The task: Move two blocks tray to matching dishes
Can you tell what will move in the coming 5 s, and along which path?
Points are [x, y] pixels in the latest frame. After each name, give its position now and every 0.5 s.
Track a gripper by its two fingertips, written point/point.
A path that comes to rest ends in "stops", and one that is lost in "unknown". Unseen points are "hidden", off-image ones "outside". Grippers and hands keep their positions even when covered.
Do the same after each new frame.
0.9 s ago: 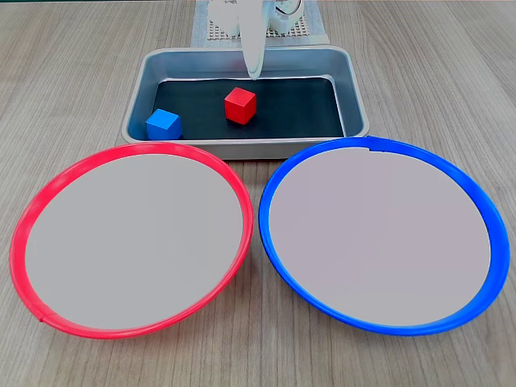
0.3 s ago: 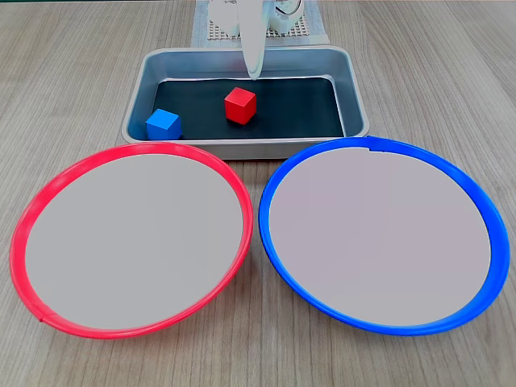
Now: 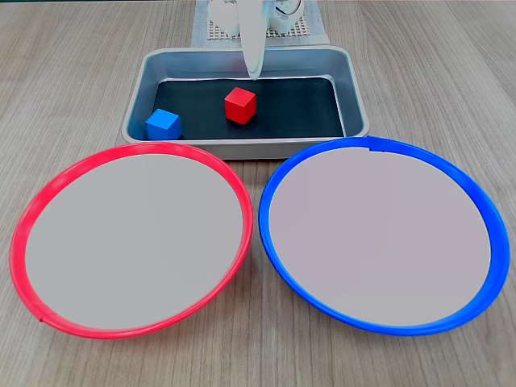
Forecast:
red cube: [240, 106] [240, 106] [240, 106] [240, 106] [232, 96] [163, 131] [151, 222] [147, 258] stops
blue cube: [164, 127] [164, 127] [164, 127] [164, 127] [164, 127] hidden [164, 127] [164, 127] [164, 127] [216, 137] [304, 153]
white gripper: [253, 75]/[255, 79] [236, 55]/[238, 58] [211, 67]/[231, 74] [211, 99]/[251, 108] [214, 102]/[244, 109] [135, 135]/[165, 146] [127, 147]/[150, 153] [141, 106]/[154, 109] [145, 95]/[169, 104] [193, 122]/[231, 135] [279, 146]/[324, 156]

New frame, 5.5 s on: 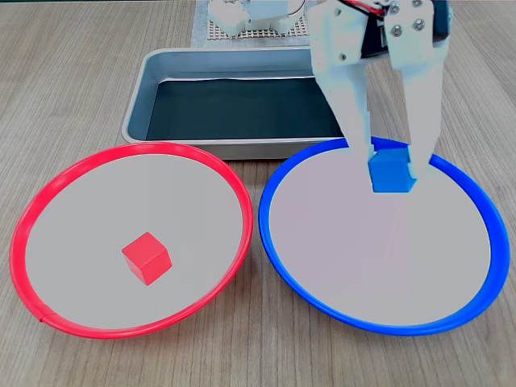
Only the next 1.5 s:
blue cube: [392, 170] [392, 197] [393, 224] [393, 251]
white gripper: [365, 169]/[418, 177] [328, 138]/[364, 144] [292, 106]/[310, 111] [255, 74]/[256, 78]

